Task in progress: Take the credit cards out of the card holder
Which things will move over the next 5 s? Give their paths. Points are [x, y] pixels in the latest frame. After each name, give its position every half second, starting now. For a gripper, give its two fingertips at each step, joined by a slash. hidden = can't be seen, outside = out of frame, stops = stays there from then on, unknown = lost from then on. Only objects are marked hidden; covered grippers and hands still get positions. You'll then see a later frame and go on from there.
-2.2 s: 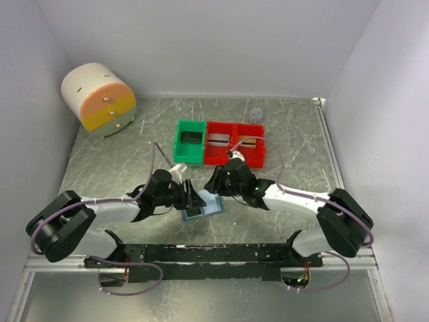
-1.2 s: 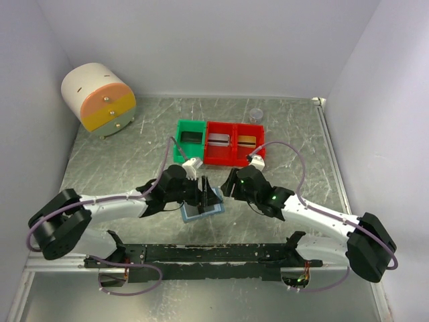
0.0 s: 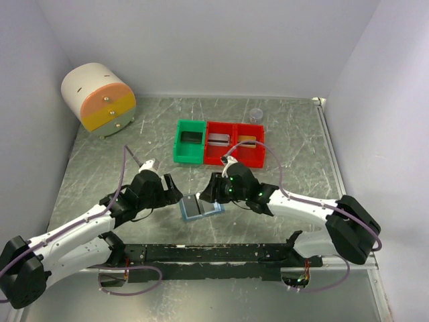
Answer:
blue card holder: [202, 206] [202, 206] [202, 206] [203, 205] [204, 205] [205, 204] [205, 204] [205, 203] [206, 203] [207, 203] [210, 202]
black credit card: [191, 206] [191, 206] [191, 206] [192, 206] [194, 205] [195, 204] [195, 203] [196, 202] [197, 202] [198, 199] [201, 193]
robot's left gripper: [165, 198]/[182, 194] [169, 200]/[183, 196] [188, 198]/[200, 196] [198, 205]/[208, 202] [198, 205]/[207, 203] [202, 206]/[205, 205] [203, 205]/[203, 205] [203, 205]/[203, 205] [205, 204]/[207, 204] [204, 202]/[204, 202] [198, 196]/[198, 196]
robot's right gripper: [200, 197]/[207, 197] [191, 201]/[197, 200] [208, 196]/[211, 195] [211, 199]/[214, 199] [212, 201]/[215, 201] [211, 202]/[214, 202] [212, 202]/[214, 202] [212, 201]/[215, 201] [214, 201]/[217, 201] [216, 200]/[219, 200] [212, 190]/[218, 190]

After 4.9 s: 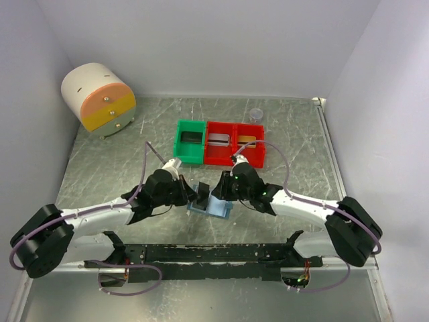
black credit card: [202, 194] [195, 187] [198, 190] [203, 189] [204, 189] [205, 188] [210, 178] [207, 155] hidden hidden hidden
robot's left gripper: [199, 196]/[199, 196] [191, 190]/[191, 190] [193, 193]/[193, 193] [199, 192]/[199, 192] [199, 192]/[199, 192] [197, 195]/[200, 194] [178, 183]/[196, 182] [127, 161]/[149, 155] [118, 165]/[140, 158] [113, 164]/[136, 157] [110, 164]/[132, 156]
robot's right gripper: [212, 192]/[218, 192] [212, 182]/[220, 184] [206, 188]/[210, 187] [205, 189]/[206, 189] [205, 188]/[205, 188] [206, 188]/[206, 188] [211, 180]/[212, 180] [209, 156]/[210, 156] [195, 146]/[196, 146] [187, 135]/[187, 135] [188, 135]/[189, 134]

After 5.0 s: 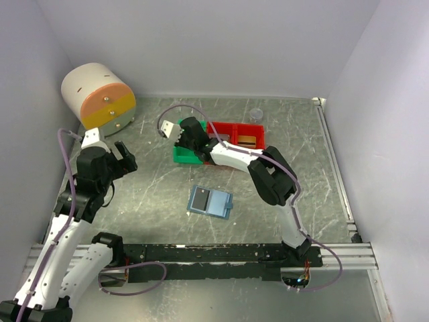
robot's left gripper: [110, 164]/[132, 156] [109, 164]/[132, 156] [109, 164]/[132, 156] [111, 164]/[134, 156] [112, 164]/[135, 157] [115, 165]/[138, 158] [120, 165]/[142, 160] [154, 176]/[170, 173] [184, 192]/[196, 191] [196, 202]/[201, 202] [195, 205]/[199, 206]
robot's right gripper: [188, 136]/[188, 135] [191, 135]/[191, 134] [192, 136]/[193, 132] [191, 138]/[196, 124] [188, 142]/[194, 127] [194, 126]/[214, 117] [221, 155]/[238, 157] [246, 166]/[259, 174] [234, 204]/[238, 206] [231, 207]/[234, 209] [215, 196]/[219, 198]

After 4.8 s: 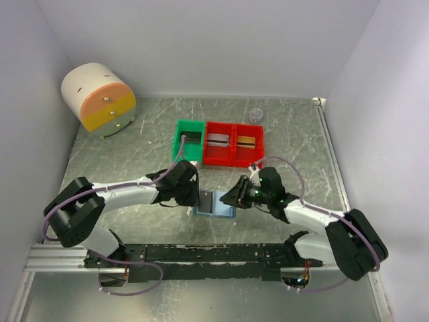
robot's left gripper: [197, 205]/[201, 205] [194, 203]/[201, 204] [198, 202]/[201, 202] [199, 209]/[199, 209] [200, 209]/[200, 209] [200, 209]/[200, 209] [201, 204]/[202, 204] [205, 203]/[206, 203] stops
robot's right gripper: [221, 199]/[224, 201] [212, 203]/[216, 205] [211, 203]/[214, 204] [211, 202]/[213, 204] [212, 202]/[214, 203] [215, 201]/[216, 202] [218, 201]/[219, 202] stops

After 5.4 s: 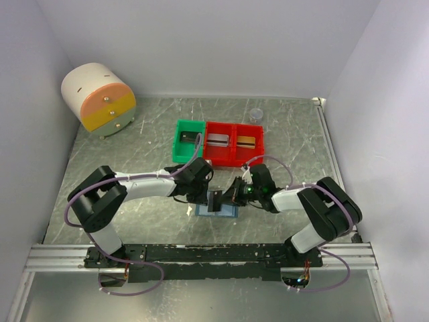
black credit card: [214, 201] [220, 191] [220, 185] [217, 176] [209, 154] hidden hidden hidden hidden hidden hidden
robot's left gripper: [207, 204]/[207, 204] [197, 193]/[205, 194] [170, 176]/[191, 173] [115, 164]/[137, 154] [111, 165]/[134, 158] [109, 164]/[131, 157] [104, 164]/[127, 155] stops
robot's right gripper: [218, 200]/[218, 201] [224, 192]/[224, 192] [225, 183]/[226, 182] [220, 182]/[221, 182] [214, 152]/[215, 152] [194, 134]/[195, 134] [187, 136]/[188, 135] [192, 130]/[192, 130] [191, 134]/[192, 133] [192, 136]/[192, 133] [190, 140]/[193, 133]

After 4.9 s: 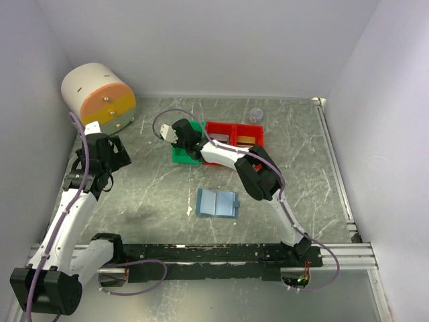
robot's left gripper: [102, 164]/[124, 155] [103, 164]/[125, 156] [114, 164]/[135, 157] [157, 170]/[173, 168] [195, 197]/[206, 197] [203, 202]/[210, 202] [211, 204]/[211, 204] [207, 207]/[207, 207] stops
robot's right gripper: [190, 139]/[192, 133] [189, 139]/[193, 132] [205, 135]/[218, 129] [217, 193]/[227, 194] [222, 196]/[231, 199] [225, 201]/[234, 204] [224, 202]/[233, 205] [226, 202]/[234, 206] [229, 204]/[236, 207] [227, 206]/[234, 209] [222, 206]/[226, 208]

